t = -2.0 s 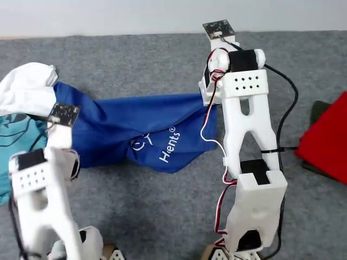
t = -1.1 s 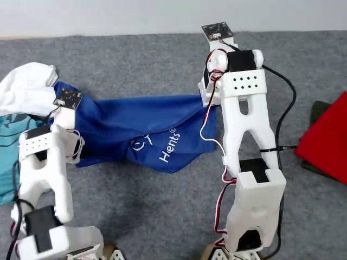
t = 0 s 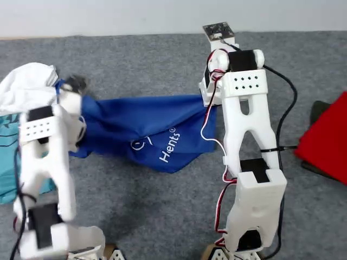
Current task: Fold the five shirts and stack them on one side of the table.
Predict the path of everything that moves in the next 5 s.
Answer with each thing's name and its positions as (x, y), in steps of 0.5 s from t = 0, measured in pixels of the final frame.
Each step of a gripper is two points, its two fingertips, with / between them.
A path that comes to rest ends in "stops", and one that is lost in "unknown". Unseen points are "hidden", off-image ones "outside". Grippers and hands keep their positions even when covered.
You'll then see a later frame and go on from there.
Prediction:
blue printed T-shirt: (137, 127) (138, 114) (136, 84) (141, 111) (163, 138) (165, 127) (168, 149) (165, 122) (160, 176) (164, 171) (167, 165)
left gripper: (72, 133)/(76, 134) (49, 82)/(56, 83) (0, 11)/(8, 9) outside (0, 76)/(1, 73) (0, 79)/(1, 76) (0, 73)/(3, 70) (0, 82)/(1, 80) (0, 122)/(1, 119) (30, 117)/(33, 116) (60, 111)/(64, 113)
right gripper: (210, 100)/(215, 99) (248, 82)/(254, 82) (281, 43)/(290, 43) (308, 48)/(321, 45) (344, 73)/(346, 70) (345, 79)/(346, 75) (344, 71)/(346, 68) (345, 82)/(346, 79) (343, 96)/(346, 92) (314, 96)/(318, 93) (285, 97)/(290, 95)

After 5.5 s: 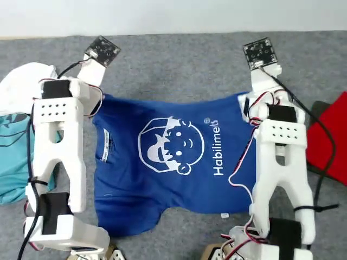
blue printed T-shirt: (171, 160) (172, 164) (168, 148) (166, 130) (166, 103) (163, 67) (156, 100) (157, 132) (168, 131) (168, 110) (168, 105)
left gripper: (91, 106)/(95, 109) (94, 123)/(99, 127) (90, 84)/(95, 88) (86, 42)/(92, 44) (78, 20)/(85, 22) (65, 3)/(73, 4) (35, 0)/(50, 2) (44, 17)/(59, 20) (101, 46)/(107, 48) (98, 19)/(104, 21) (97, 25)/(103, 27)
right gripper: (256, 97)/(261, 96) (255, 101)/(261, 100) (252, 74)/(258, 73) (250, 57)/(256, 55) (258, 44)/(265, 42) (270, 26)/(280, 24) (276, 34)/(289, 30) (268, 52)/(279, 48) (246, 66)/(253, 64) (248, 43)/(254, 41) (248, 46)/(254, 44)

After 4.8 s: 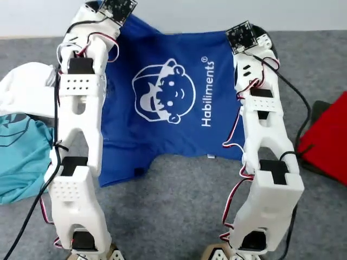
blue printed T-shirt: (168, 97) (168, 116) (169, 125) (169, 128) (169, 131) (168, 133) stops
left gripper: (97, 3)/(103, 4) (99, 57)/(104, 60) (111, 96)/(115, 100) (111, 119)/(115, 122) (110, 130)/(115, 133) (110, 142)/(115, 145) (109, 152)/(115, 155) (106, 154)/(113, 157) (104, 156)/(113, 160) (99, 142)/(107, 146) (94, 128)/(101, 132)
right gripper: (248, 29)/(255, 27) (247, 70)/(252, 68) (244, 110)/(249, 107) (245, 124)/(250, 121) (246, 129)/(251, 126) (246, 134)/(251, 131) (246, 138)/(252, 135) (245, 138)/(253, 133) (244, 138)/(253, 133) (244, 133)/(253, 127) (244, 127)/(253, 122)

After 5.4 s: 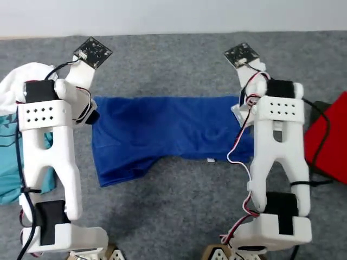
left gripper: (90, 116)/(97, 120) (84, 112)/(90, 115) (84, 112)/(90, 115) (85, 112)/(91, 115) (58, 105)/(64, 105) (30, 109)/(36, 107) (15, 116)/(22, 113) (0, 126)/(3, 122) outside outside outside
right gripper: (243, 123)/(253, 118) (216, 136)/(226, 131) (206, 146)/(215, 141) (200, 143)/(209, 138) (215, 122)/(224, 117) (220, 112)/(228, 107) (213, 108)/(222, 103) (184, 127)/(192, 121) (146, 159)/(152, 151) (142, 176)/(146, 167) (141, 169)/(145, 160)

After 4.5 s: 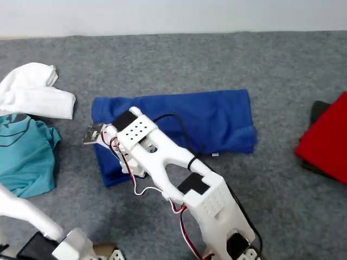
right gripper: (142, 176)/(146, 167) (141, 169)/(145, 160) (138, 160)/(143, 152) (142, 166)/(146, 158) (142, 170)/(145, 164) (144, 166)/(146, 162) (147, 158)/(150, 154) (154, 140)/(157, 136) (160, 125)/(164, 122) (159, 124)/(166, 118) (149, 118)/(156, 111)

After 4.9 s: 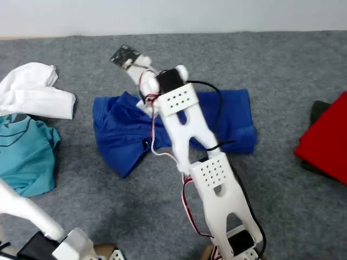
right gripper: (151, 115)/(158, 109) (140, 129)/(146, 122) (152, 117)/(158, 110) (145, 126)/(151, 119) (149, 129)/(153, 124) (131, 136)/(136, 131) (133, 145)/(137, 140) (135, 154)/(138, 150) (142, 145)/(145, 141) (141, 135)/(146, 129) (133, 136)/(138, 129)

